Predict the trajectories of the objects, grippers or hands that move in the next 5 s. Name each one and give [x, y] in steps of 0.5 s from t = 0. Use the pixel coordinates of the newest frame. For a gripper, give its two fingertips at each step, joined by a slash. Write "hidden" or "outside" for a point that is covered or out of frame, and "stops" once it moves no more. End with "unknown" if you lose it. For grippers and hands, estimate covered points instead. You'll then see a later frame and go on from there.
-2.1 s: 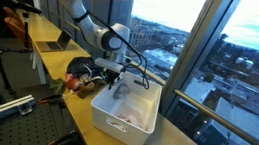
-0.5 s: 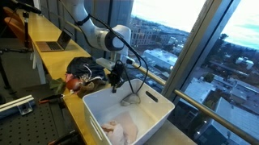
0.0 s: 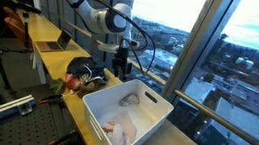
peach cloth: [119, 130] [119, 130] [119, 130] [119, 130] [119, 130] [118, 128] [115, 116] [111, 81] [99, 53] [93, 58] [93, 68]
gripper: [124, 80]/[117, 77] [136, 81]/[124, 76] [133, 116]/[121, 106] [121, 137]/[110, 125] [117, 143]/[108, 133] [116, 137]/[112, 133] [118, 114]/[115, 112] [117, 69]/[114, 68] [102, 37]/[99, 38] [97, 39]/[93, 40] [100, 48]/[90, 49]

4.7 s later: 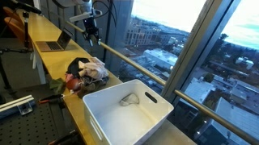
peach cloth: [93, 68] [93, 68] [93, 68] [93, 72] [93, 75] [97, 77] [108, 69] [138, 46] [156, 32] hidden [225, 2]
dark navy shorts: [85, 70] [85, 70] [85, 70] [85, 72] [85, 73] [87, 74] [93, 74] [119, 62] [149, 46] [175, 29] [180, 37]
purple checkered garment: hidden hidden hidden hidden hidden hidden [89, 71] [96, 73] [107, 76] [122, 78] [126, 83]
brown plush toy: [91, 87] [91, 87] [91, 87] [91, 88] [91, 89] [92, 90] stops
gripper: [99, 45]/[93, 46] [98, 47]/[88, 48] [96, 54]/[86, 53] [92, 72]/[81, 70] [88, 82]/[81, 80] [89, 81]/[87, 81] [102, 71]/[102, 71] [126, 51]/[126, 51] [166, 14]/[166, 14] outside outside

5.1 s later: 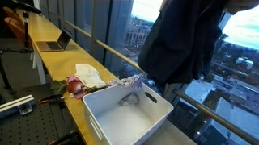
peach cloth: [225, 2] [189, 52] [154, 79] [127, 123] stops
dark navy shorts: [180, 40] [146, 78] [126, 99] [108, 117] stops
gripper: outside [174, 51]/[174, 51] [147, 76]/[147, 76] [154, 66]/[140, 64] [139, 56]/[120, 56] [119, 59]/[103, 60] [116, 71]/[102, 74] [119, 77]/[107, 82] [121, 81]/[110, 86] [124, 87]/[114, 92] [122, 90]/[117, 93]

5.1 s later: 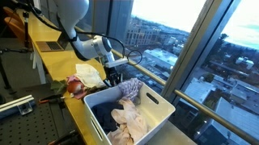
purple checkered garment: [127, 89] [127, 89] [127, 89] [127, 89] [127, 89] [127, 89] [127, 89] [126, 86] [125, 82] [128, 78] [150, 77]
gripper: [120, 90]/[116, 92] [117, 75]/[117, 75] [124, 60]/[120, 61] [119, 57]/[108, 61] [123, 69]/[111, 72] [123, 84]/[112, 86] [119, 89]/[110, 90] [116, 90]/[113, 90] [116, 76]/[115, 76] [128, 60]/[126, 60] [156, 43]/[154, 43]

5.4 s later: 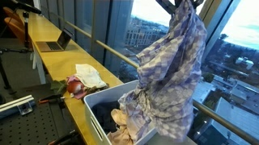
purple checkered garment: [168, 77] [158, 77] [145, 75] [135, 82] [130, 102] [128, 110] [126, 116] stops
gripper: [191, 26]/[187, 27] [181, 36]/[177, 36] [161, 33]/[158, 34] [151, 40]/[149, 41] [155, 45]/[142, 47] [148, 44]/[126, 47] [118, 51]/[101, 53] [99, 62]/[84, 63] [92, 68]/[79, 69] [90, 72]/[78, 73] [91, 79]/[80, 79]

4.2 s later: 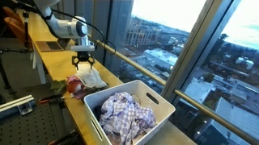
white towel: [89, 76] [90, 77] [91, 78] [93, 80] [96, 78] [104, 65] [114, 52] [127, 48] [134, 60] [141, 73] [138, 92]
pink cloth: [78, 86] [78, 86] [79, 86] [81, 87] [86, 85] [99, 74] [107, 64] [117, 64] [121, 76] [124, 89] [120, 103]
red radish plush toy: [68, 87] [68, 87] [68, 87] [68, 87] [70, 87] [82, 82] stops
brown plush toy: [94, 91] [94, 91] [94, 91] [95, 93] hidden [102, 91] stops
gripper: [91, 69]/[79, 70] [90, 76]/[79, 76] [90, 79]/[82, 80] [89, 80]/[87, 80] [94, 73]/[94, 73] [102, 57]/[102, 57] [113, 43]/[113, 43] [126, 36]/[126, 36] [139, 39]/[139, 39] [141, 57]/[141, 57] [138, 77]/[138, 77]

